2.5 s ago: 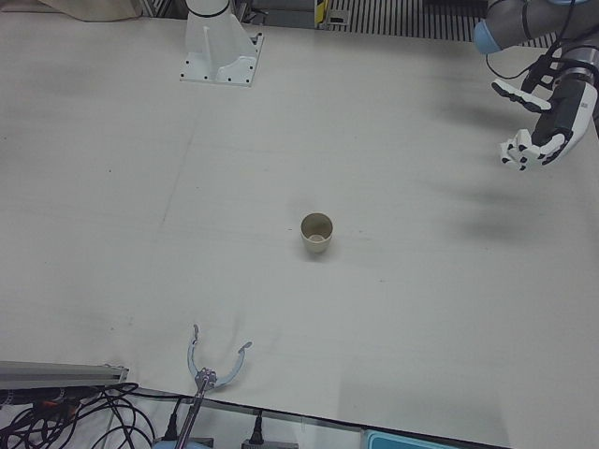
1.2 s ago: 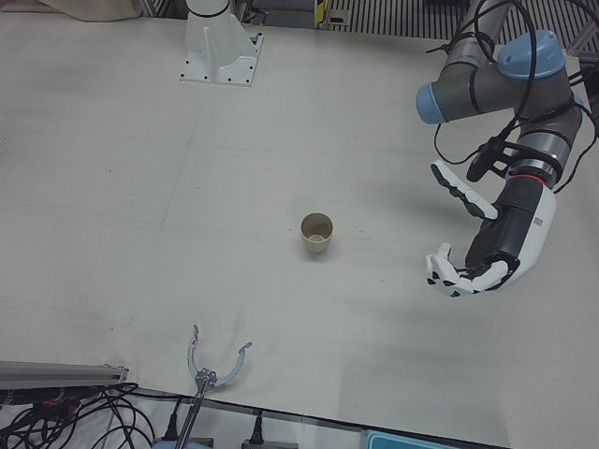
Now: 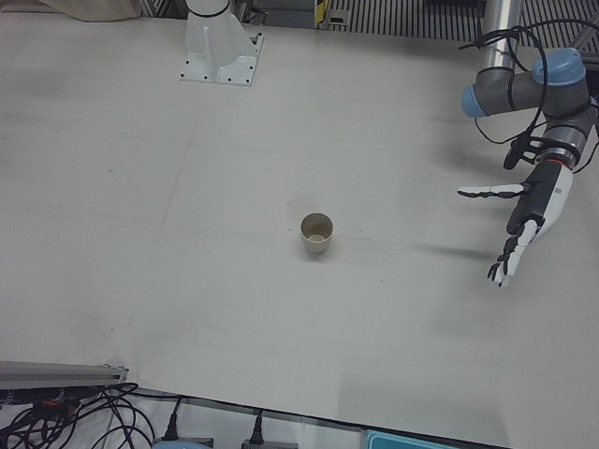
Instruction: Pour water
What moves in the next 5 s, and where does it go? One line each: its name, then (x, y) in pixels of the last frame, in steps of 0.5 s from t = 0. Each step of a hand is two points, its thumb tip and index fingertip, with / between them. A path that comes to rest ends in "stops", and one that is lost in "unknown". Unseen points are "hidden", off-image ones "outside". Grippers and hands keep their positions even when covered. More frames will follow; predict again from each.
beige paper cup: (316, 232) (316, 232) (316, 232) (316, 232) (317, 232) (319, 231) (321, 230) (310, 225) (295, 219) (284, 218) (274, 218)
right robot hand: (459, 191)/(502, 282) (415, 187)/(438, 270) (372, 184)/(375, 258) (338, 195)/(333, 261) (321, 204)/(315, 260) (315, 207)/(311, 249) (309, 209)/(306, 238) (296, 207)/(293, 230) (280, 202)/(277, 225) (269, 202)/(265, 223) (259, 202)/(255, 225)

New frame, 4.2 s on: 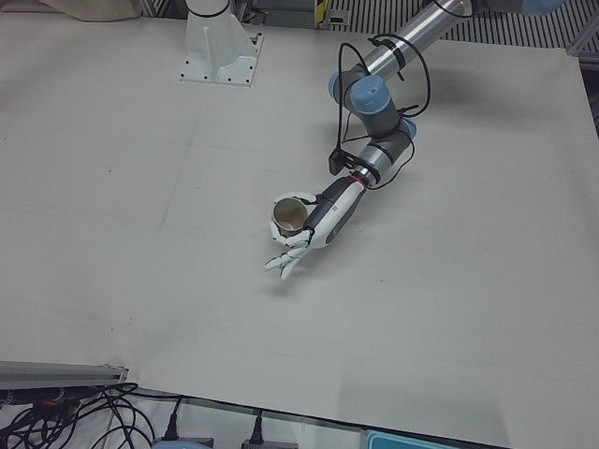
beige paper cup: (290, 217) (280, 218) (271, 219) (267, 218) (266, 218) (261, 216) (221, 205) (161, 190) (126, 178) (106, 168) (93, 162)
squashed paper cup: hidden hidden hidden hidden hidden hidden hidden hidden (7, 144) (17, 150) (20, 157)
right robot hand: (275, 201)/(271, 223) (265, 202)/(261, 224) (256, 203)/(251, 225) (252, 202)/(248, 225) (251, 201)/(247, 224) (246, 199)/(241, 221) (209, 187)/(199, 209) (152, 172)/(138, 194) (121, 160)/(101, 180) (101, 149)/(78, 169) (90, 142)/(65, 163)
left robot hand: outside outside outside outside outside outside outside outside (2, 118)/(17, 146) (20, 130)/(32, 159) (35, 139)/(44, 170)

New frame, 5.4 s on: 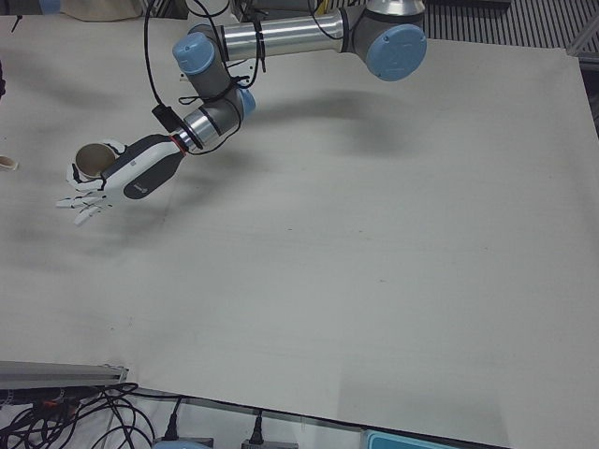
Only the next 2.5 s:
beige paper cup: (98, 164) (164, 198) (229, 232) (294, 246) (358, 252) (399, 256)
right robot hand: (95, 143)/(70, 165) (156, 177)/(138, 201) (217, 211)/(206, 237) (278, 228)/(274, 253) (340, 238)/(341, 260) (379, 244)/(383, 265)

